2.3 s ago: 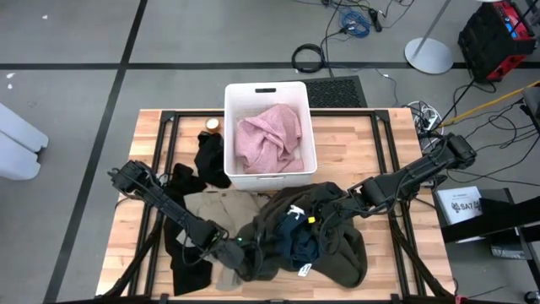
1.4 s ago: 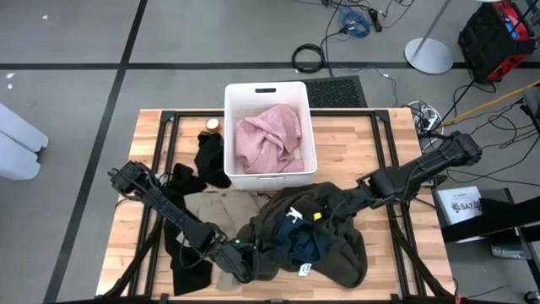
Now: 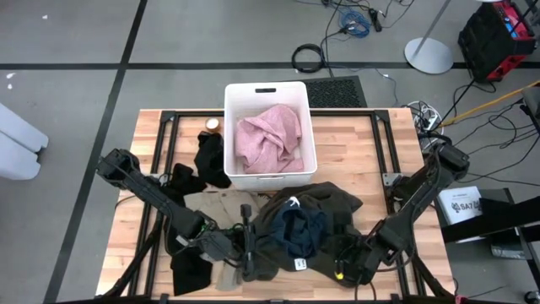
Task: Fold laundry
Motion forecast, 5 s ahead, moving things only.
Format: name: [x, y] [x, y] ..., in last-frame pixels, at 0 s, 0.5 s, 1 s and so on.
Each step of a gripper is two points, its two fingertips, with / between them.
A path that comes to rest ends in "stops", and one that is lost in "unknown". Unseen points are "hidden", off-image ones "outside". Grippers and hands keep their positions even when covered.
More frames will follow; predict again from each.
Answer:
navy blue garment: [299, 231] [298, 231] [298, 231] [297, 220] [291, 207] [274, 205] [276, 243] [278, 237] [274, 235] stops
robot's left gripper: [275, 235]/[275, 235] [275, 235]/[275, 236] [275, 236]/[275, 237] [273, 228]/[273, 228] [248, 193]/[249, 194] [240, 212]/[240, 213] [257, 266]/[256, 267] [257, 230]/[257, 231] [255, 220]/[255, 221] stops
robot's right gripper: [322, 249]/[321, 236] [318, 244]/[317, 232] [312, 236]/[311, 232] [326, 222]/[326, 221] [332, 189]/[332, 189] [319, 214]/[319, 214] [299, 256]/[299, 256] [312, 228]/[312, 227] [315, 224]/[315, 223] [315, 223]/[320, 217] [320, 222]/[328, 212]

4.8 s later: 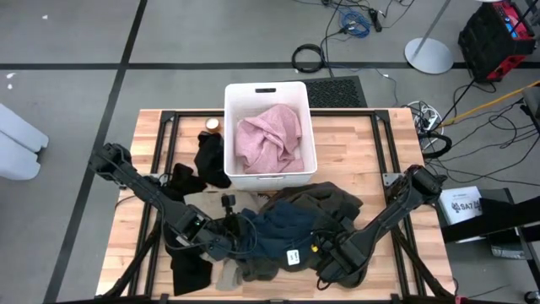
navy blue garment: [273, 236] [273, 236] [272, 237] [272, 237] [272, 237] [272, 237] [271, 237] [267, 237] [258, 238] stops
robot's left gripper: [255, 221]/[255, 221] [256, 219]/[256, 220] [257, 237]/[257, 238] [257, 236]/[257, 237] [259, 231]/[258, 232] [248, 203]/[249, 213] [237, 192]/[239, 201] [237, 191]/[239, 200] [235, 191]/[237, 200] [229, 195]/[231, 204] [229, 194]/[231, 204]
robot's right gripper: [319, 221]/[327, 212] [317, 226]/[326, 214] [316, 227]/[324, 215] [315, 228]/[323, 216] [313, 226]/[321, 214] [318, 224]/[326, 212] [319, 224]/[321, 220] [301, 234]/[301, 234] [262, 227]/[262, 227] [257, 230]/[257, 228] [254, 231]/[251, 216]

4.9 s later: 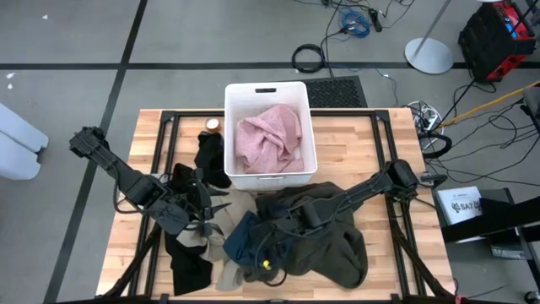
navy blue garment: [257, 240] [258, 240] [258, 240] [258, 236] [262, 211] [260, 141] [254, 107] [263, 142] [267, 147] stops
robot's right gripper: [255, 231]/[252, 219] [257, 233]/[254, 214] [260, 234]/[257, 221] [253, 224]/[253, 223] [266, 191]/[266, 190] [266, 106]/[267, 105] [244, 87]/[244, 86] [261, 147]/[261, 147] [266, 161]/[266, 160] [269, 154]/[270, 153] [267, 149]/[269, 142]

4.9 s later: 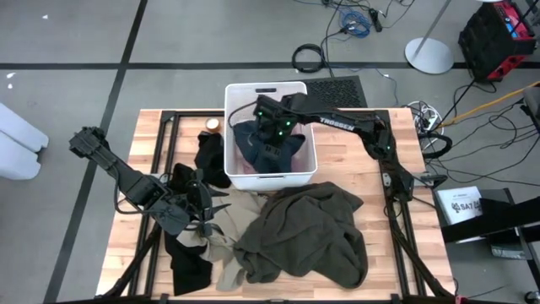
dark olive garment: [306, 235] [306, 235] [306, 235] [306, 235] [306, 235] [306, 235] [310, 233] [329, 224] [341, 218] stops
beige shorts: [224, 230] [224, 230] [224, 230] [224, 230] [225, 230] [225, 230] [227, 230] [236, 230] [239, 231] [234, 234] [228, 249]
robot's left gripper: [229, 195]/[231, 205] [229, 196]/[231, 205] [227, 215]/[226, 224] [225, 234]/[223, 244] [220, 217]/[219, 226] [212, 218]/[211, 227] [220, 212]/[220, 220] [228, 217]/[228, 217] [234, 213]/[234, 213] [221, 201]/[221, 201] [209, 233]/[209, 234]
robot's right gripper: [267, 150]/[269, 144] [273, 146]/[277, 136] [301, 167]/[304, 158] [311, 221]/[312, 207] [290, 269]/[290, 254] [287, 261]/[288, 248] [284, 249]/[285, 236] [304, 235]/[307, 224] [335, 215]/[342, 207] [321, 226]/[327, 215] [279, 256]/[280, 242]

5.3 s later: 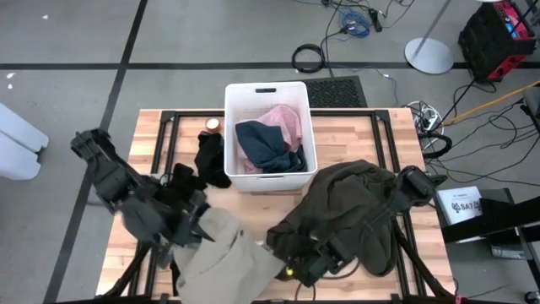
beige shorts: [224, 260] [229, 263] [229, 263] [231, 263] [242, 258] [254, 253] [262, 252] stops
robot's left gripper: [214, 242]/[214, 243] [220, 247]/[219, 247] [219, 247]/[219, 247] [219, 247]/[219, 247] [223, 246]/[223, 246] [240, 215]/[240, 216] [262, 234]/[262, 235] [261, 245]/[259, 249] [250, 217]/[247, 230] [244, 202]/[249, 210] [252, 203]/[256, 212]
robot's right gripper: [285, 247]/[288, 235] [287, 271]/[288, 259] [283, 273]/[283, 260] [276, 274]/[276, 267] [281, 270]/[281, 270] [310, 238]/[310, 238] [347, 248]/[347, 248] [354, 259]/[354, 259] stops

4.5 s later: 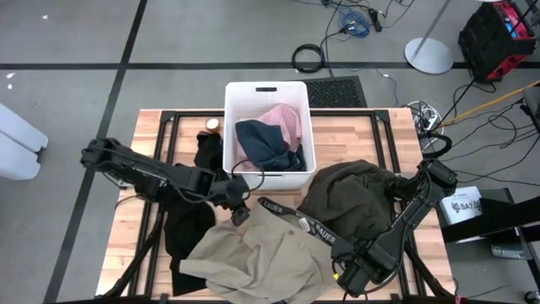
beige shorts: [263, 255] [263, 255] [263, 255] [263, 255] [263, 255] [263, 255] [263, 255] [263, 255] [257, 254] [251, 254] [246, 255]
robot's left gripper: [244, 202]/[249, 210] [252, 203]/[256, 212] [254, 206]/[259, 215] [259, 218]/[259, 218] [254, 221]/[255, 224] [254, 207]/[260, 220] [257, 205]/[265, 218] [262, 213]/[263, 214] [260, 210]/[260, 211] [251, 205]/[252, 206] [259, 219]/[259, 220]
robot's right gripper: [352, 262]/[352, 262] [352, 262]/[352, 262] [351, 263]/[351, 263] [351, 263]/[351, 263] [351, 263]/[351, 263] [350, 263]/[350, 263] [350, 264]/[350, 264] [349, 264]/[349, 264] [331, 269]/[331, 269] [271, 233]/[271, 233] [270, 228]/[270, 228]

